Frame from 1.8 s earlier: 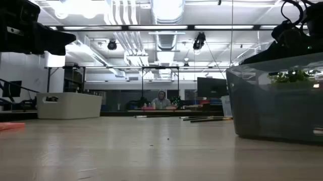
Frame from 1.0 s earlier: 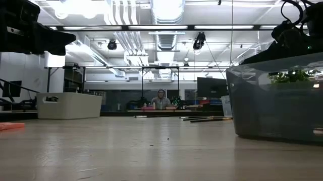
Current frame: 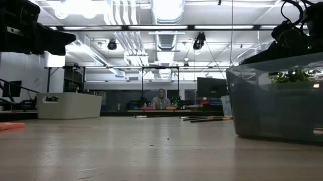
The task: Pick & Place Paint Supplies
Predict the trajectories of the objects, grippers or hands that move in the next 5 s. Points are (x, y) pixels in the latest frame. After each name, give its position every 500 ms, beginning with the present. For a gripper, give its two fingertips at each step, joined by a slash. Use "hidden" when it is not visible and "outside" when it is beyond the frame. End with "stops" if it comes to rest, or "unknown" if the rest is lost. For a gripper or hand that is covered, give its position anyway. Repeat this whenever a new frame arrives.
robot's right gripper: (244, 62)/(243, 65) (244, 62)/(243, 65) (244, 62)/(243, 65) (244, 62)/(243, 65) (244, 62)/(243, 65) (244, 62)/(243, 65) (258, 45)/(252, 50) outside outside outside outside

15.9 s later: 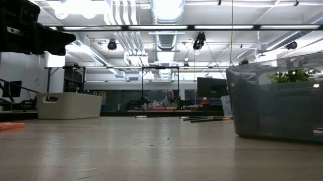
red paint bottle with white cap: hidden hidden hidden (313, 11) (291, 29) (275, 47) (272, 65) (274, 81) (274, 84) stops
robot's right gripper: outside outside outside outside outside/(274, 9) (274, 26)/(273, 35) (270, 48)/(272, 56) (272, 66)/(275, 71) stops

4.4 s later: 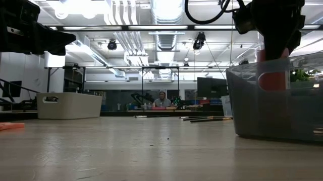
robot's right gripper: (271, 68)/(274, 73) (270, 68)/(274, 73) (270, 68)/(275, 74) (270, 68)/(276, 74) (268, 67)/(276, 74) (272, 49)/(276, 61) (285, 13)/(285, 30) outside outside outside outside

